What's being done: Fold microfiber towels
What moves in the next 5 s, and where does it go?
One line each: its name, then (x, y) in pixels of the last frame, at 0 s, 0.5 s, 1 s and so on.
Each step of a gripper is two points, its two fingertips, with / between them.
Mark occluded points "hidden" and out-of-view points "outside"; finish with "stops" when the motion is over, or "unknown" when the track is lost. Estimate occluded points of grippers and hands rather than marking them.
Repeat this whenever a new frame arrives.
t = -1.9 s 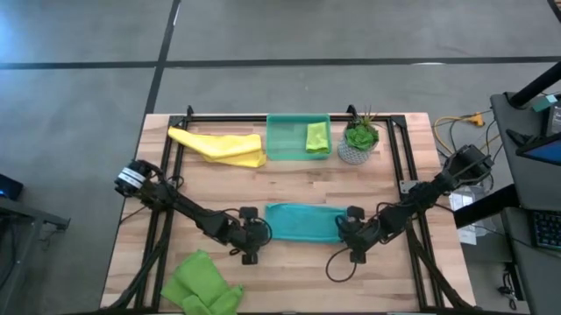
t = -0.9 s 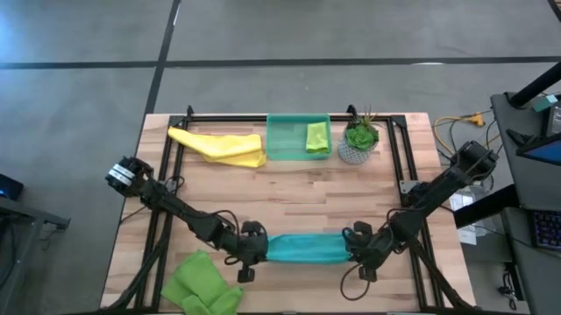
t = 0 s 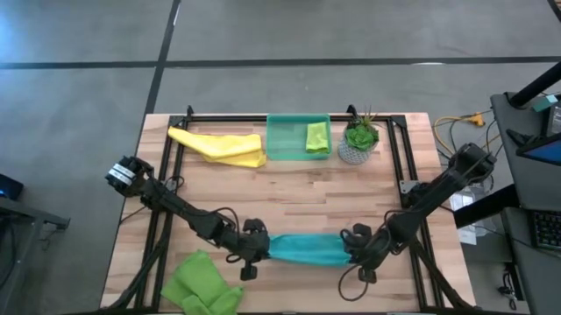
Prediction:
teal microfiber towel: (309, 249) (310, 247) (310, 248) (312, 249) (313, 249) (316, 248) (319, 244) (320, 241) (320, 236) (326, 232) (327, 232)
robot's left gripper: (270, 257)/(270, 257) (270, 257)/(270, 257) (270, 257)/(270, 257) (271, 255)/(271, 255) (271, 255)/(271, 255) (274, 250)/(274, 250) (280, 238)/(280, 238) (280, 234)/(280, 234) (280, 225)/(280, 225) (280, 218)/(281, 221) (296, 223)/(296, 232)
robot's right gripper: (350, 262)/(350, 262) (352, 265)/(352, 262) (351, 275)/(351, 267) (350, 273)/(350, 266) (351, 271)/(351, 270) (358, 264)/(358, 264) (361, 253)/(361, 253) (360, 246)/(360, 246) (361, 237)/(361, 237) (367, 231)/(368, 228) (357, 230)/(359, 223)

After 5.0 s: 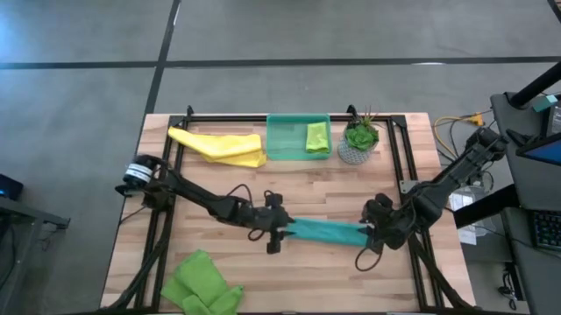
teal microfiber towel: (327, 232) (324, 234) (318, 234) (311, 234) (308, 235) (305, 238) (303, 236) (298, 229) (277, 220) (256, 227) (251, 232)
robot's left gripper: (296, 223)/(296, 232) (290, 230)/(290, 237) (277, 232)/(278, 238) (278, 226)/(279, 233) (278, 222)/(278, 229) (273, 226)/(274, 233) (271, 229)/(271, 236) (275, 226)/(275, 233) (266, 185)/(266, 193) (254, 188)/(251, 196) (258, 190)/(244, 210)
robot's right gripper: (357, 230)/(359, 223) (356, 232)/(357, 226) (337, 250)/(337, 242) (309, 257)/(310, 246) (311, 246)/(311, 235) (309, 247)/(309, 237) (308, 235)/(308, 234) (303, 224)/(303, 223) (284, 213)/(284, 213) (264, 217)/(264, 217) (260, 217)/(260, 217)

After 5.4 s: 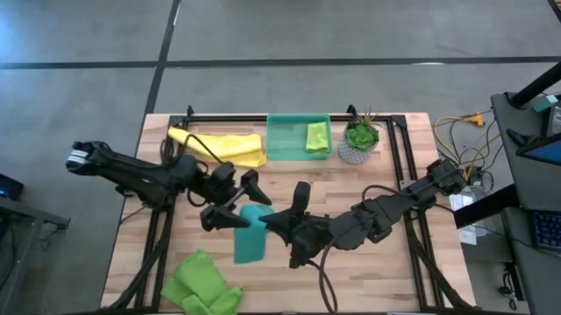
teal microfiber towel: (252, 233) (256, 228) (256, 220) (257, 213) (257, 209) (257, 207) (261, 202) (268, 194) (275, 185) (278, 160) (294, 143)
robot's left gripper: (272, 205)/(252, 226) (273, 210)/(254, 230) (273, 212)/(253, 231) (275, 212)/(259, 231) (273, 215)/(264, 226) (269, 220)/(268, 221) (269, 220)/(268, 221) (272, 217)/(272, 217) (275, 206)/(275, 207) (281, 171)/(281, 171) (302, 153)/(302, 153)
robot's right gripper: (259, 219)/(259, 219) (258, 213)/(258, 213) (258, 201)/(258, 201) (258, 196)/(258, 196) (258, 195)/(258, 195) (258, 196)/(258, 195) (264, 198)/(264, 197) (280, 188)/(282, 180) (302, 184)/(303, 176) (334, 174)/(335, 166) (360, 157)/(362, 151)

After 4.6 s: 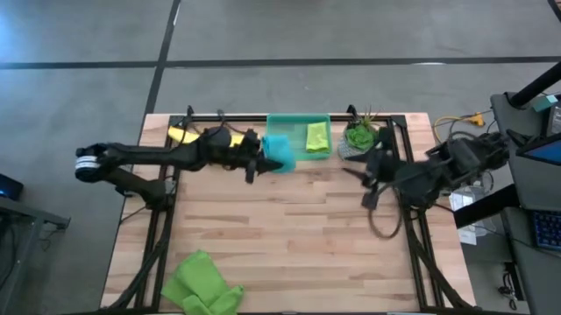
teal microfiber towel: (278, 154) (298, 141) (316, 122) (318, 129) (320, 131) (323, 122) (323, 129) (322, 133) (321, 134) stops
robot's left gripper: (284, 165)/(284, 165) (304, 149)/(304, 149) (320, 131)/(320, 131) (323, 137)/(323, 137) (323, 141)/(323, 141) (327, 130)/(327, 130) (327, 134)/(327, 134) (325, 141)/(325, 141) (324, 143)/(324, 143) stops
robot's right gripper: (342, 167)/(344, 159) (361, 158)/(362, 152) (360, 160)/(361, 155) (367, 151)/(368, 146) (366, 152)/(367, 147) (365, 153)/(366, 148) (365, 154)/(366, 149) (369, 151)/(370, 147) (374, 147)/(374, 143) (371, 150)/(371, 145) (369, 153)/(369, 148)

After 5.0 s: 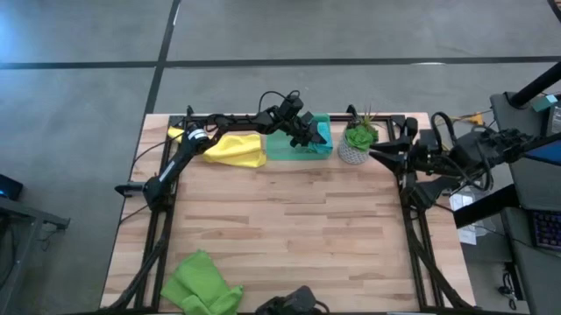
teal microfiber towel: (320, 137) (324, 136) (322, 138) (322, 136) (322, 138) (323, 143) (326, 147) (326, 153) (320, 158) (315, 158) (315, 158)
translucent green plastic bin: (298, 136) (298, 136) (298, 136) (298, 136) (298, 136) (297, 142) (297, 148) stops
robot's left gripper: (322, 146)/(326, 144) (327, 142)/(330, 140) (322, 146)/(327, 143) (322, 138)/(327, 135) (323, 145)/(328, 139) (322, 153)/(328, 146) (327, 153)/(333, 146) (329, 159)/(335, 152) (318, 165)/(326, 159) (304, 155)/(312, 151) (301, 141)/(309, 141)
robot's right gripper: (369, 153)/(369, 148) (367, 155)/(368, 150) (367, 155)/(368, 151) (367, 155)/(368, 150) (367, 156)/(368, 151) (367, 158)/(367, 153) (367, 158)/(367, 152) (365, 162)/(365, 156) (357, 170)/(357, 164) stops

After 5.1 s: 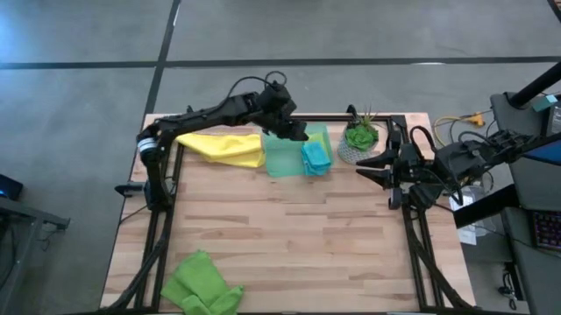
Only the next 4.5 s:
robot's left gripper: (300, 138)/(307, 139) (294, 142)/(294, 151) (284, 139)/(284, 147) (274, 144)/(276, 147) (277, 146)/(282, 148) (275, 130)/(280, 131) (274, 118)/(277, 121) (265, 127)/(268, 130) (248, 143)/(251, 147) (245, 145)/(247, 148)
robot's right gripper: (355, 170)/(355, 165) (344, 154)/(345, 149) (348, 131)/(349, 127) (324, 156)/(327, 154) (316, 140)/(318, 137) (318, 142)/(320, 140) (299, 146)/(302, 145) (293, 149)/(294, 146) (306, 145)/(306, 142) (305, 149)/(305, 147)

